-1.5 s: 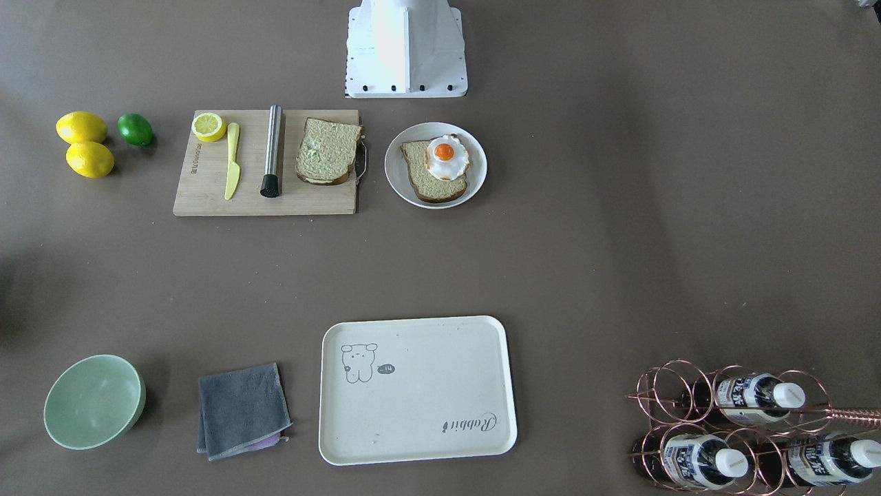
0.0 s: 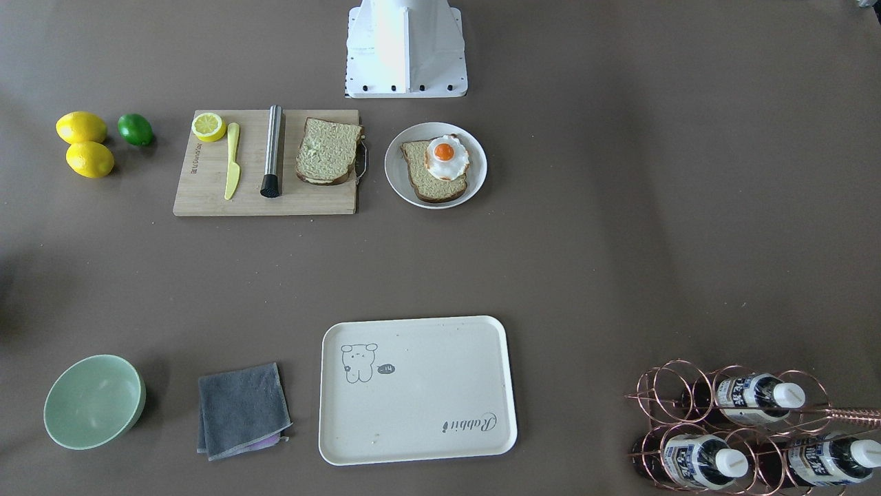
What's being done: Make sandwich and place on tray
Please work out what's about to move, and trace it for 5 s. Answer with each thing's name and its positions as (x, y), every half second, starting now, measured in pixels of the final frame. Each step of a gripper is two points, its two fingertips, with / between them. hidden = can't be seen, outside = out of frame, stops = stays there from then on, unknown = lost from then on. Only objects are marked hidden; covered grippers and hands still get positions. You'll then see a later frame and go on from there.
robot's left gripper: outside outside outside outside outside outside outside outside outside (879, 194)/(833, 187) (756, 199)/(721, 191)
robot's right gripper: outside outside outside outside outside outside outside outside outside outside (117, 194)/(71, 211)

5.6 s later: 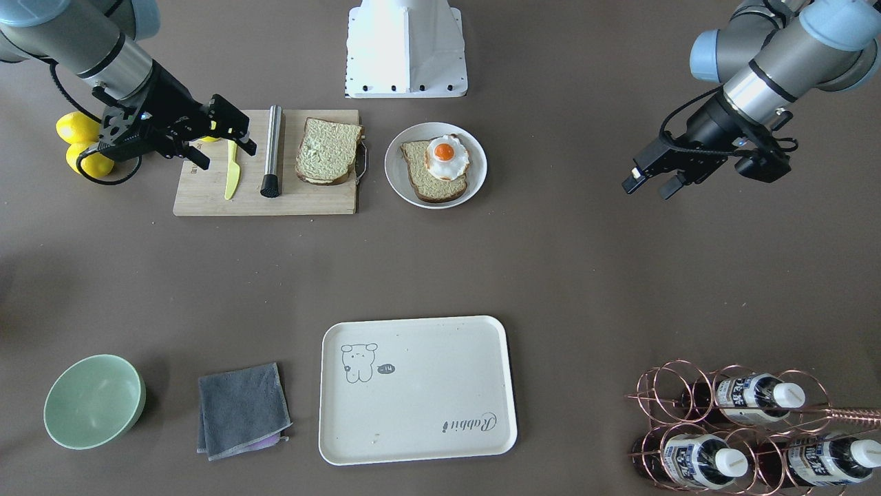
plain bread slice: (328, 150) (328, 150) (328, 150) (328, 150) (326, 149) (330, 146) (340, 139) (376, 140) (421, 145) (428, 149) (435, 153)
robot's left gripper: (662, 197)/(628, 191) (628, 198)/(593, 193) (628, 198)/(593, 194) (627, 199)/(593, 194) (627, 200)/(593, 195) (627, 201)/(592, 196) (624, 205)/(589, 200) (621, 209)/(587, 206) stops
robot's right gripper: (252, 153)/(209, 166) (301, 135)/(260, 147) (316, 133)/(279, 142) (317, 138)/(294, 143) (315, 141)/(294, 146) (307, 146)/(304, 146) (310, 136)/(306, 137) (355, 133)/(353, 134) (399, 142)/(396, 142) (405, 153)/(403, 154) (409, 152)/(407, 153)

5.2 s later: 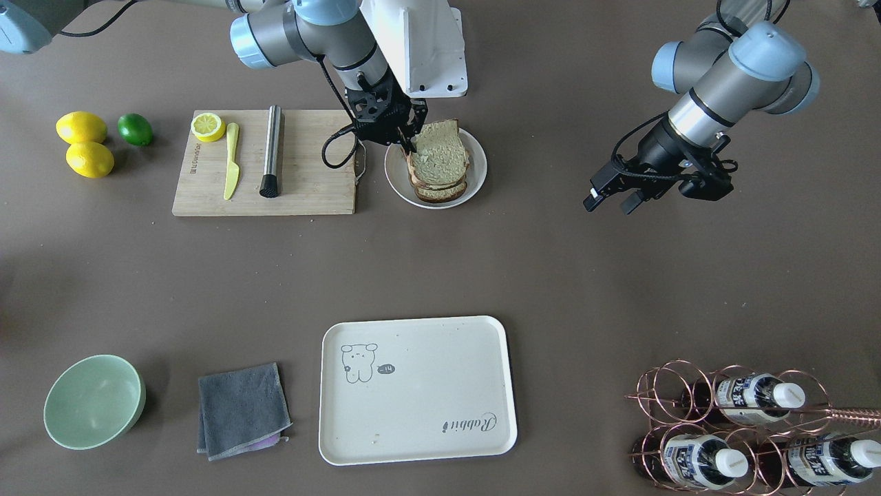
robot's left gripper: (621, 212)/(586, 209) (621, 213)/(586, 210) (621, 214)/(586, 211) (616, 215)/(582, 211) (592, 204)/(557, 199) (550, 182)/(515, 174) (512, 165)/(483, 157) (498, 159)/(475, 153) (494, 165)/(474, 160) (485, 167)/(473, 165) (478, 166)/(477, 166)
robot's right gripper: (412, 151)/(410, 152) (416, 151)/(413, 152) (424, 150)/(407, 157) (438, 136)/(395, 156) (418, 144)/(372, 163) (377, 164)/(329, 181) (360, 175)/(312, 190) (353, 178)/(304, 192) stops

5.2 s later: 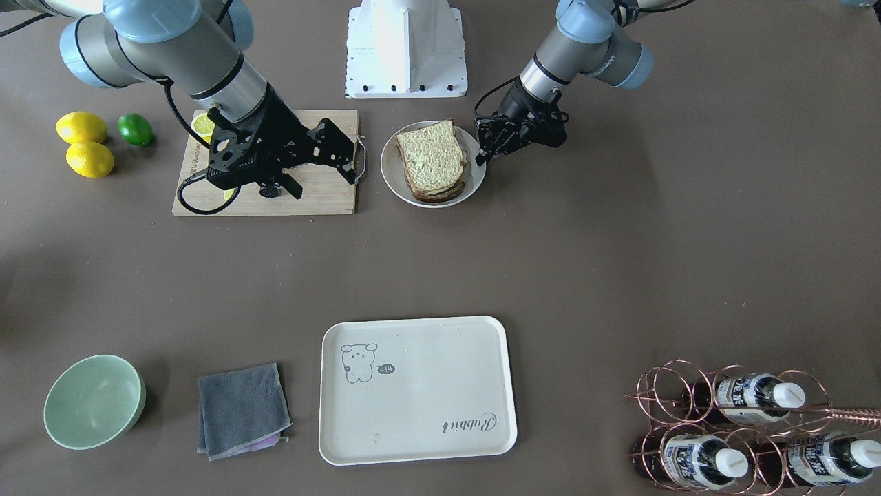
plain bread slice: (431, 157) (425, 212) (419, 267) (421, 317) (423, 367) (425, 381) stops
round white plate: (432, 164) (427, 218) (422, 272) (424, 322) (427, 372) (429, 385) stops
bread slice with fried egg: (432, 167) (427, 219) (422, 272) (423, 321) (426, 370) (427, 383) stops
robot's left gripper: (479, 167)/(478, 167) (478, 182)/(477, 182) (466, 238)/(465, 238) (458, 310)/(457, 311) (462, 337)/(461, 338) (467, 337)/(462, 343) (481, 334)/(464, 352) (503, 302)/(476, 325) (569, 236)/(534, 254) (701, 230)/(655, 241) outside/(864, 204)
robot's right gripper: (351, 180)/(303, 194) (350, 180)/(302, 194) (350, 180)/(301, 194) (347, 183)/(298, 197) (348, 184)/(299, 197) (348, 185)/(299, 198) (345, 188)/(295, 202) (332, 196)/(281, 207) (260, 228)/(201, 236) (62, 252)/outside outside

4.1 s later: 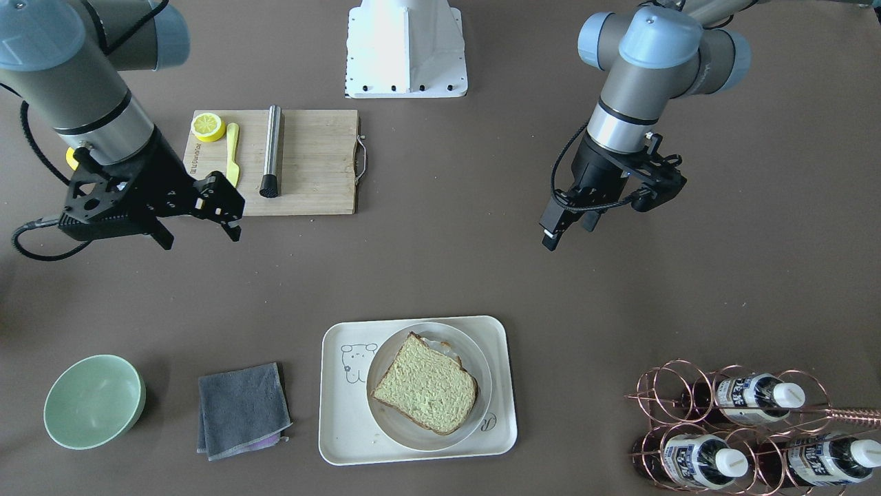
robot's left gripper: (586, 232)/(550, 248) (738, 227)/(689, 237) outside outside outside outside outside outside stops
robot's right gripper: (233, 236)/(171, 244) (19, 249)/outside outside outside outside outside outside outside outside outside outside

